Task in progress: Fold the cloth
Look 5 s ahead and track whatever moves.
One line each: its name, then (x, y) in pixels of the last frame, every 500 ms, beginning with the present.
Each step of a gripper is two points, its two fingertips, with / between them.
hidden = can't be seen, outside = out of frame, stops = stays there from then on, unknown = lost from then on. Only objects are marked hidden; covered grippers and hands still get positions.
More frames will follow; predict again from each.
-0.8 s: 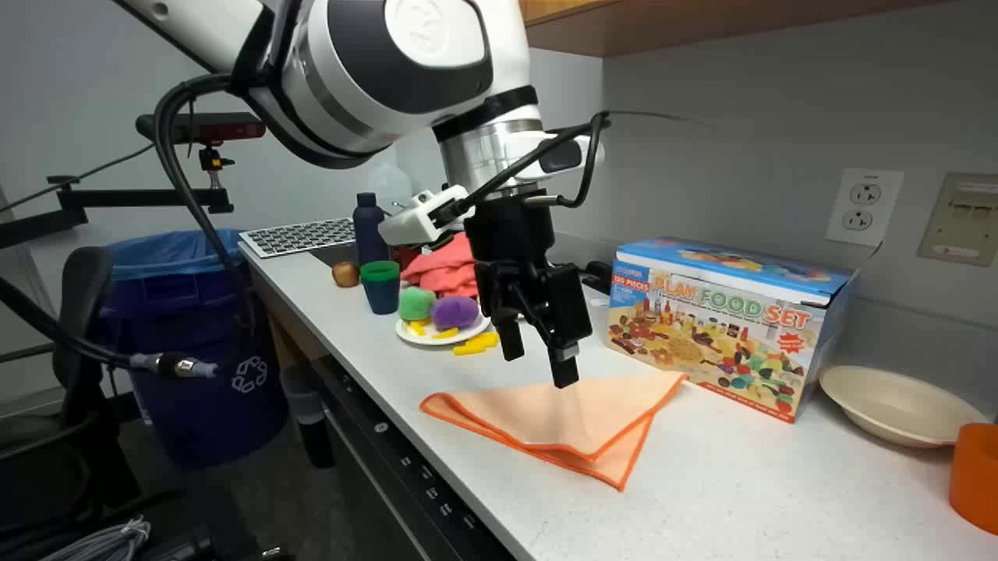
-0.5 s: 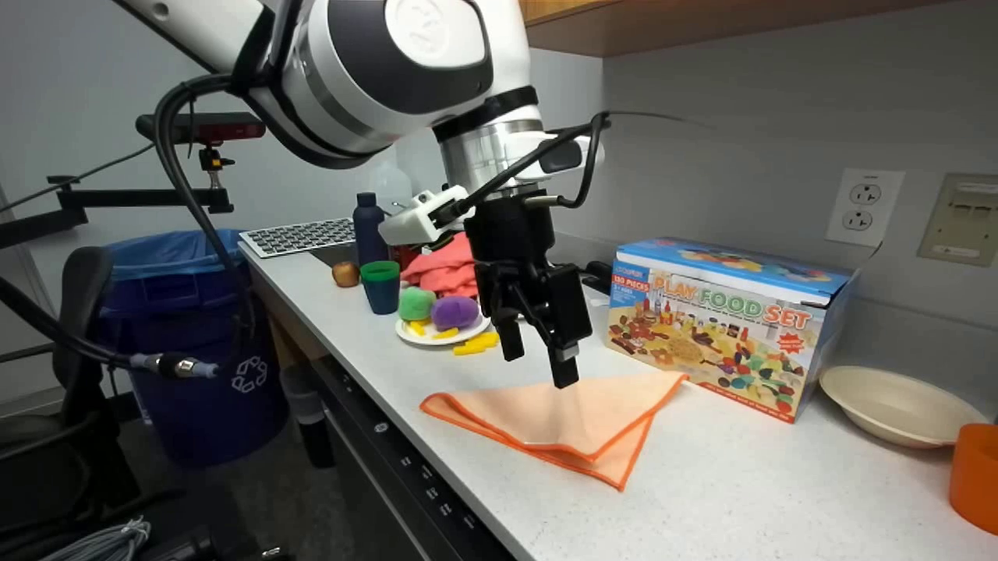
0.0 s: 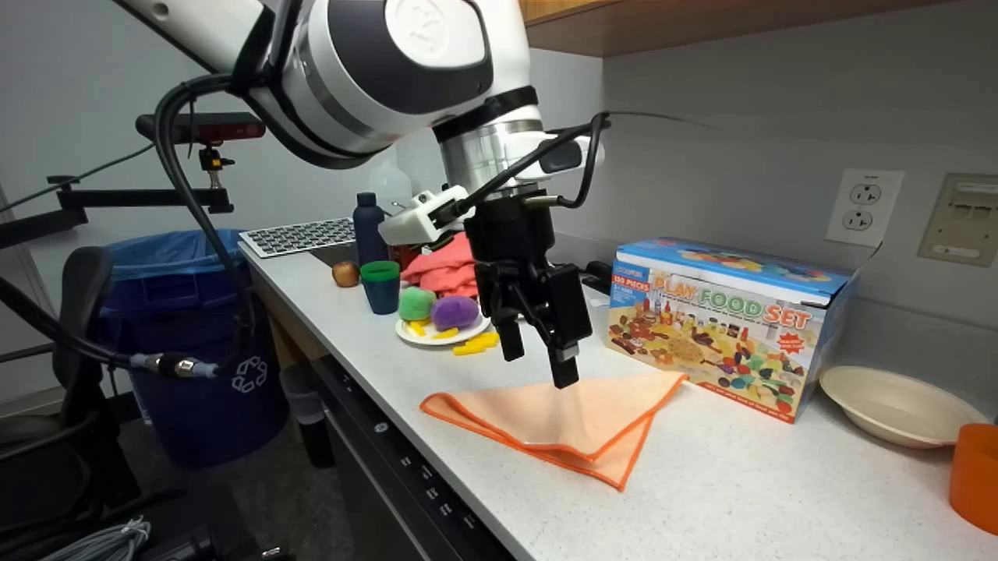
black robot gripper: (515, 357)/(566, 383) (490, 355)/(538, 383) (463, 353)/(509, 379) (415, 362)/(466, 377) (415, 375)/(469, 383) (417, 380)/(470, 388) (417, 383)/(466, 392) (421, 389)/(466, 403) (426, 395)/(468, 415) (423, 396)/(464, 417) (421, 396)/(460, 417)

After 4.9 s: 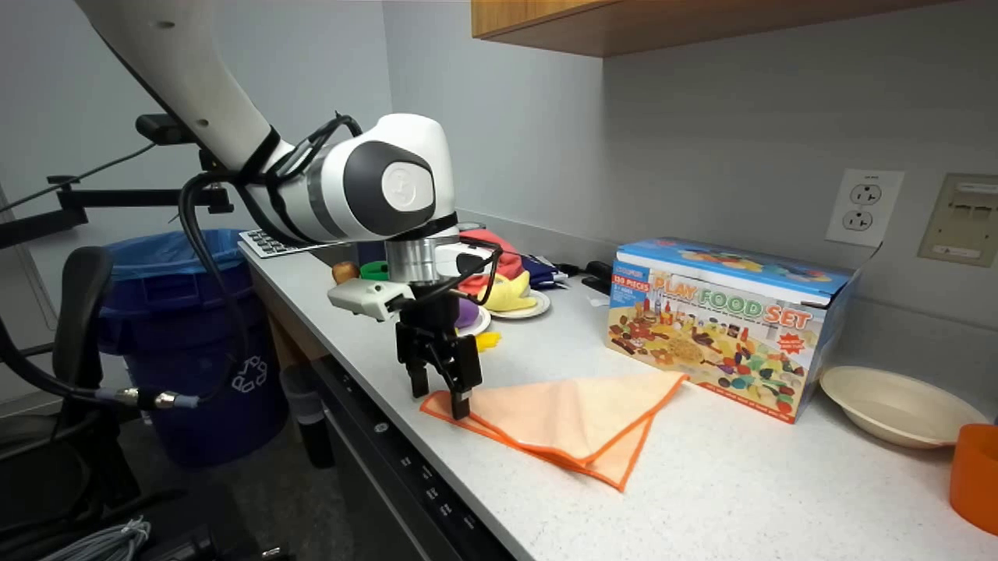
orange cloth: (564, 419) (564, 419) (564, 419) (564, 419) (572, 419) (592, 418) (604, 414) (605, 413) (609, 414) (614, 415) (619, 416)
black robot gripper: (421, 396)/(460, 418) (420, 396)/(459, 417) (424, 398)/(456, 415) (434, 402)/(450, 411) (468, 390)/(474, 394) (539, 354)/(546, 357) (592, 337)/(598, 339) (611, 345)/(617, 346) (618, 346)/(638, 348) (623, 342)/(664, 344) (629, 338)/(690, 339)

